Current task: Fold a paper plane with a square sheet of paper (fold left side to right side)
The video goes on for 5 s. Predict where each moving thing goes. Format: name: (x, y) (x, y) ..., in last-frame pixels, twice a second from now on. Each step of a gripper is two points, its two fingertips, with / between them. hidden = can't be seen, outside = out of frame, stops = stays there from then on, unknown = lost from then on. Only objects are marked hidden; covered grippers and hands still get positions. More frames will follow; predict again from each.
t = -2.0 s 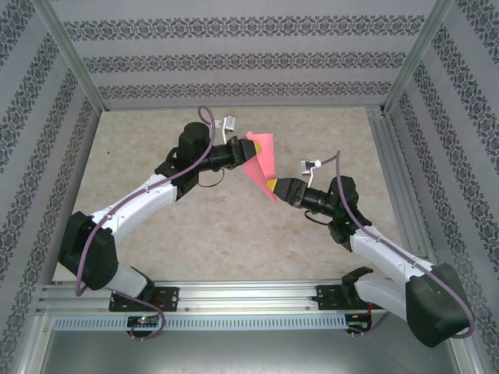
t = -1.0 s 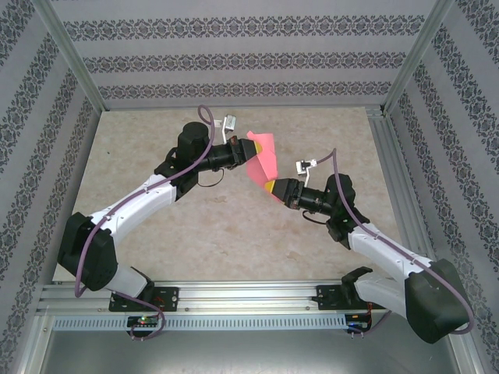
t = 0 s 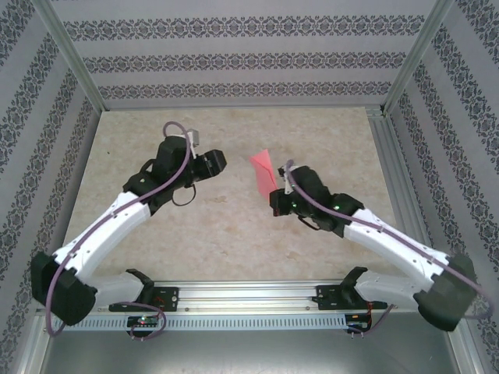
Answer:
pink paper sheet: (265, 176) (264, 188) (256, 203) (257, 205) (259, 206) (260, 206) (259, 200) (262, 204) (263, 209) (265, 210) (266, 213)
robot's left gripper: (208, 165)/(223, 159) (156, 188)/(174, 177) (160, 191)/(178, 179) (214, 199)/(229, 192) (241, 201)/(251, 196) (250, 197)/(250, 197) (254, 192)/(254, 192) (255, 195)/(256, 195) (237, 194)/(247, 195) (239, 206)/(252, 212) (258, 226)/(271, 236)
robot's right gripper: (271, 198)/(271, 198) (275, 203)/(275, 203) (253, 230)/(266, 220) (270, 211)/(291, 209) (281, 206)/(297, 211) (282, 206)/(292, 212) (271, 197)/(277, 198) (268, 199)/(269, 199) (268, 202)/(268, 202) (272, 207)/(273, 207) (274, 209)/(275, 210)

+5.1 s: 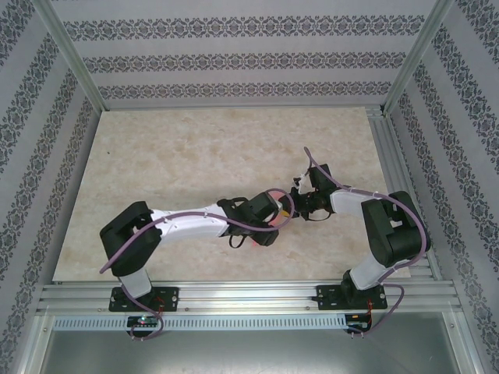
pink paper sheet: (267, 213) (267, 214) (267, 214) (267, 214) (267, 211) (267, 208) (265, 207) (265, 206) (263, 205) (257, 203) (257, 203)
robot's left gripper: (259, 227)/(271, 235) (256, 230)/(265, 236) (256, 232)/(262, 237) (263, 229)/(264, 230) (264, 224)/(265, 224) (266, 223)/(266, 223) (266, 221)/(266, 221) (265, 221)/(266, 221) (264, 223)/(268, 222) (257, 216)/(263, 214) (247, 210)/(251, 208)
robot's right gripper: (274, 209)/(275, 210) (275, 211)/(275, 212) (274, 211)/(277, 214) (287, 200)/(295, 208) (286, 208)/(295, 215) (273, 214)/(280, 219) (269, 213)/(274, 217) (267, 211)/(272, 215) stops

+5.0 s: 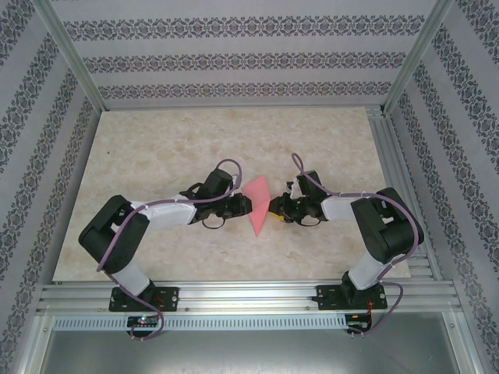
robot's left gripper: (247, 209)/(251, 208) (252, 213)/(255, 212) (252, 214)/(255, 213) (253, 214)/(255, 213) (253, 214)/(255, 214) (253, 214)/(255, 213) (254, 213)/(255, 213) (249, 213)/(252, 213) (243, 211)/(248, 209) (249, 195)/(256, 193) (251, 198)/(254, 197)
robot's right gripper: (267, 211)/(271, 214) (266, 211)/(271, 215) (265, 210)/(269, 213) (261, 208)/(264, 210) (258, 207)/(260, 208) stops

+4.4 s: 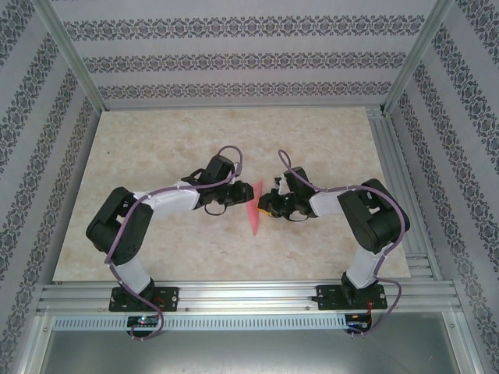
robot's right gripper: (256, 207)/(259, 209) (256, 207)/(259, 209) (255, 208)/(258, 210) (256, 207)/(260, 209) (248, 209)/(251, 211) (249, 218)/(252, 220) (249, 219)/(252, 221) (248, 221)/(251, 223) (247, 223)/(251, 225) (245, 229)/(249, 231) (251, 237)/(255, 239)

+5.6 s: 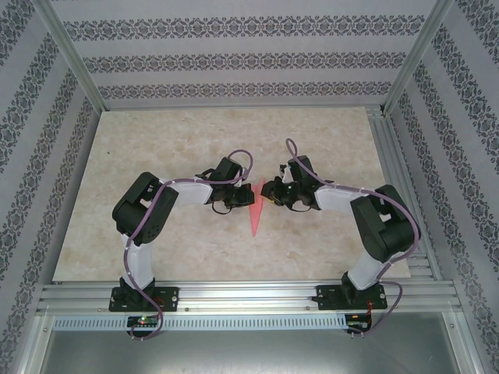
robot's left gripper: (252, 202)/(252, 201) (252, 202)/(252, 201) (251, 202)/(253, 201) (239, 202)/(246, 201) (253, 212)/(259, 211) (252, 219)/(258, 219) (253, 219)/(257, 219) (253, 219)/(257, 219) (253, 218)/(257, 218) (254, 215)/(257, 215) (253, 213)/(256, 213)
robot's right gripper: (260, 194)/(262, 196) (255, 196)/(258, 198) (258, 197)/(261, 199) (257, 197)/(261, 199) (257, 197)/(260, 199) (257, 197)/(260, 199) (257, 198)/(259, 199) (251, 205)/(253, 206) (252, 201)/(254, 202) (254, 195)/(256, 196) (256, 191)/(258, 191)

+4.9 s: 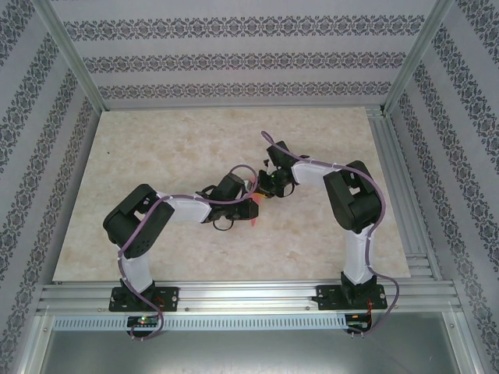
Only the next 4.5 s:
robot's left gripper: (253, 214)/(257, 213) (253, 213)/(256, 213) (253, 213)/(256, 213) (253, 213)/(256, 213) (253, 213)/(256, 213) (252, 214)/(256, 214) (251, 218)/(255, 218) (253, 225)/(256, 226) (251, 234)/(255, 234) (237, 210)/(243, 210)
robot's right gripper: (255, 192)/(257, 193) (259, 184)/(261, 185) (260, 183)/(262, 184) (263, 177)/(265, 178) (269, 166)/(272, 168) (261, 167)/(264, 169) (256, 181)/(259, 182) (256, 181)/(259, 182) (256, 181)/(259, 182) (261, 173)/(267, 175)

